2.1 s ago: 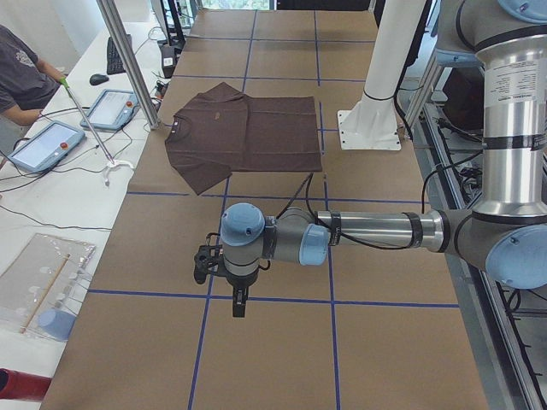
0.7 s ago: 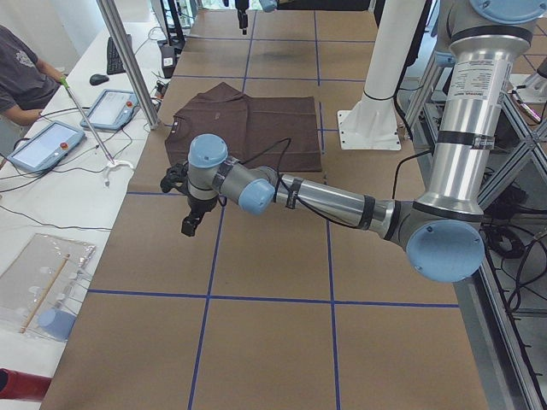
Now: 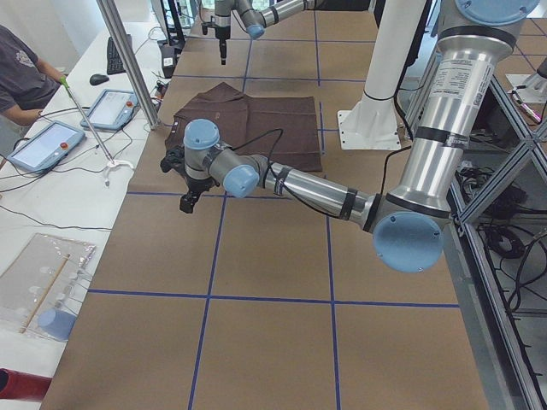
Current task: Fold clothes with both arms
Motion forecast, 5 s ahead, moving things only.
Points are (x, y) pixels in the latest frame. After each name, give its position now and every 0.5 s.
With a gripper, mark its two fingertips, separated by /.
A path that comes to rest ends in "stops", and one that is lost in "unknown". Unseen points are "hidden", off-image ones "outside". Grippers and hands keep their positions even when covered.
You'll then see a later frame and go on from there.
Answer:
robot's left gripper: (190, 211)/(205, 191) (190, 208)/(205, 188) (190, 206)/(205, 186) (190, 204)/(205, 183) (190, 202)/(205, 182) (191, 201)/(206, 181) (190, 201)/(205, 181) (190, 201)/(205, 181) (189, 200)/(204, 180) (189, 197)/(203, 177) (187, 196)/(201, 175)
robot's right gripper: (224, 65)/(223, 59) (225, 81)/(225, 73) (225, 86)/(225, 78) (223, 87)/(224, 80) (225, 89)/(225, 82) (225, 88)/(225, 84) (222, 86)/(222, 86) (215, 90)/(215, 90) (217, 104)/(217, 104) (217, 108)/(217, 108) (216, 110)/(216, 109)

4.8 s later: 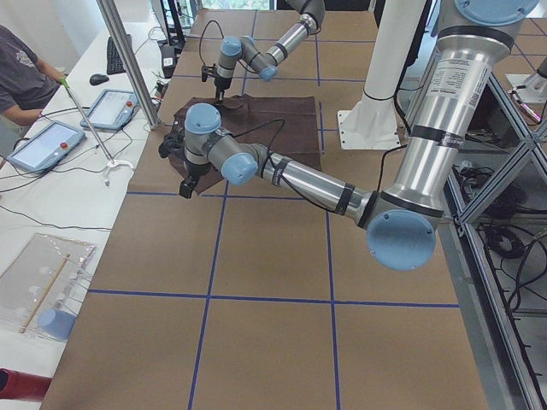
robot's left gripper: (188, 196)/(202, 176) (186, 196)/(200, 175) (195, 182)/(205, 162) (205, 187)/(210, 168) (198, 192)/(199, 174) (194, 194)/(195, 177) (196, 194)/(197, 178) (196, 196)/(197, 182) (196, 192)/(196, 186) (197, 181)/(197, 180) (198, 154)/(198, 154)
robot's right gripper: (217, 109)/(217, 108) (214, 111)/(214, 107) (205, 91)/(207, 83) (216, 59)/(218, 51) (229, 61)/(229, 52) stops

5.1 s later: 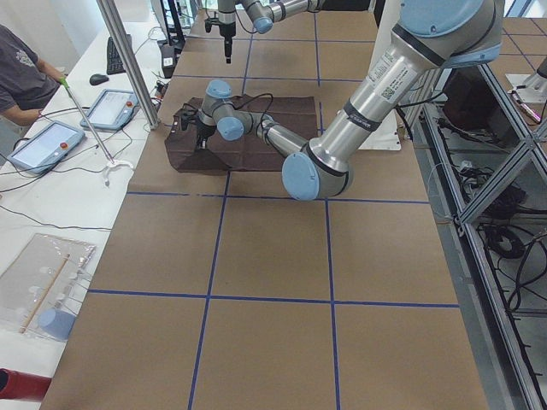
robot's left gripper: (198, 152)/(198, 151) (203, 139)/(202, 139) (203, 137)/(203, 136) (206, 136)/(204, 122) (225, 136)/(225, 119) (245, 134)/(246, 116) stops
robot's right gripper: (229, 64)/(230, 56) (230, 65)/(231, 57) (230, 66)/(231, 58) (234, 67)/(234, 58) (259, 73)/(260, 64) (293, 84)/(295, 75) (309, 96)/(311, 87) (311, 102)/(312, 92) stops

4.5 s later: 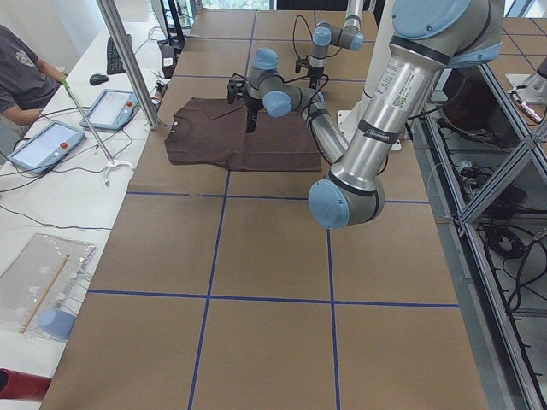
robot's left gripper: (248, 132)/(250, 114) (248, 133)/(249, 115) (248, 133)/(249, 115) (253, 135)/(254, 117) (288, 141)/(283, 124) (310, 161)/(302, 145) (319, 172)/(310, 158) (321, 175)/(312, 162) (320, 175)/(313, 164) (318, 172)/(316, 168) (318, 168)/(317, 168)
robot's right gripper: (311, 102)/(312, 93) (311, 101)/(312, 95) (312, 99)/(312, 98) (311, 96)/(311, 96) (310, 92)/(310, 92) stops

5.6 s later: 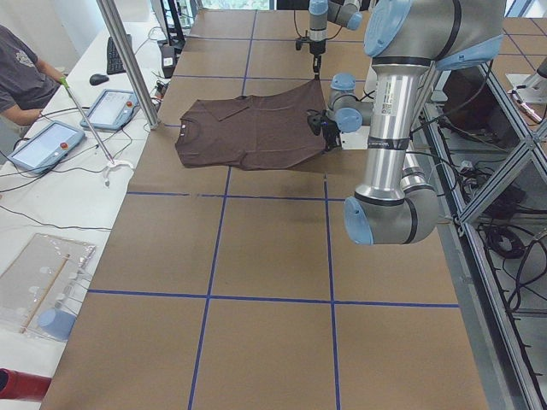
dark brown t-shirt: (250, 130) (258, 128) (266, 126) (262, 126) (254, 127) (247, 129) (243, 130) stops
robot's left gripper: (327, 151)/(327, 151) (344, 130)/(344, 129) (342, 116)/(342, 116) (305, 118)/(305, 118) (263, 124)/(262, 123) (232, 145)/(232, 144) (222, 150)/(222, 150) (215, 154)/(215, 154) (213, 156)/(213, 155) (212, 154)/(212, 153) (212, 152)/(212, 151)
robot's right gripper: (317, 80)/(317, 80) (335, 69)/(335, 69) (324, 69)/(324, 69) (287, 65)/(287, 65) (262, 69)/(262, 69) (242, 75)/(242, 75) (230, 82)/(230, 82) (223, 85)/(223, 85) stops

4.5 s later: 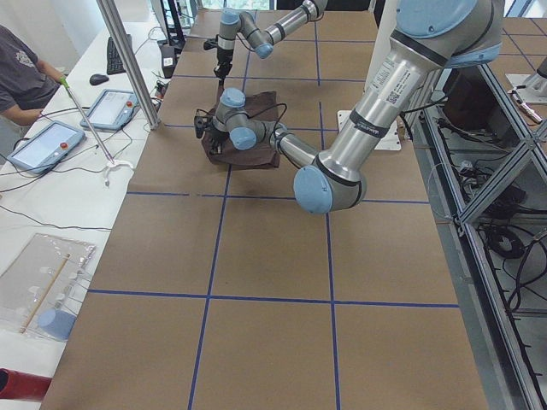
dark brown t-shirt: (241, 131) (241, 131) (242, 131) (242, 131) (243, 131) (248, 128) (254, 125) (262, 121) (275, 118) (285, 116) (286, 120)
robot's left gripper: (212, 154)/(212, 153) (212, 152)/(212, 151) (210, 157)/(208, 145) (210, 154)/(207, 137) (210, 148)/(208, 131) (211, 149)/(208, 131) (211, 146)/(208, 128) (221, 131)/(219, 112) (235, 103)/(236, 83) (233, 90)/(240, 70) (233, 74)/(242, 52)
robot's right gripper: (222, 86)/(222, 86) (223, 88)/(223, 87) (222, 89)/(228, 85) (247, 90)/(254, 86) (273, 96)/(277, 91) (275, 97)/(277, 94) (280, 94)/(280, 94) (313, 87)/(313, 87) (335, 83)/(335, 83) stops

